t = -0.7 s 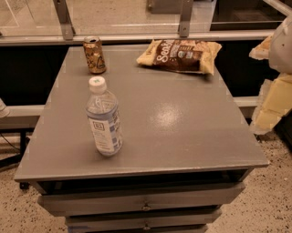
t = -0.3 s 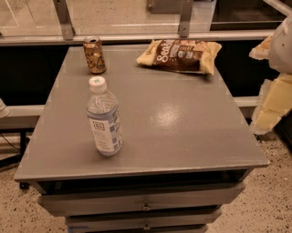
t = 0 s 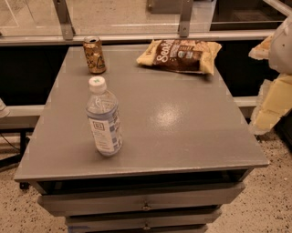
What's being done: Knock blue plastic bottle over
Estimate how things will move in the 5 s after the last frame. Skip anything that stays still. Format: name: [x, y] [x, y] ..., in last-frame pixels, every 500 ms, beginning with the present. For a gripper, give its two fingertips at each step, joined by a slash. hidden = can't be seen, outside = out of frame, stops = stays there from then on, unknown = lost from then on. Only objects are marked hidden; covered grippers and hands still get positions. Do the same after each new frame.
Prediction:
clear plastic bottle with blue label: [104, 119] [104, 119] [104, 119] [104, 119] [104, 119] [104, 119] [104, 119] [112, 110] [126, 92] [137, 86] [147, 96]
robot gripper with yellow fingers: [255, 131]/[250, 55] [226, 142]/[229, 72] [192, 150]/[202, 84] [156, 153]/[171, 91] [122, 152]/[143, 93] [98, 147]/[120, 98] [88, 134]/[101, 111] [99, 123]/[109, 103] [117, 106]/[125, 83] [129, 103]/[132, 79] [141, 111]/[141, 87]

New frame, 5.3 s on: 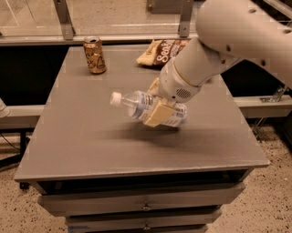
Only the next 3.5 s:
clear plastic bottle with blue label: [151, 109] [158, 114] [162, 115] [163, 114] stops
robot gripper with yellow fingers: [147, 123]/[146, 99] [154, 128]/[152, 104] [158, 129]/[155, 105] [160, 129]/[157, 104] [163, 138]/[159, 96] [173, 136]/[171, 81] [196, 129]/[195, 72] [215, 125]/[213, 66]

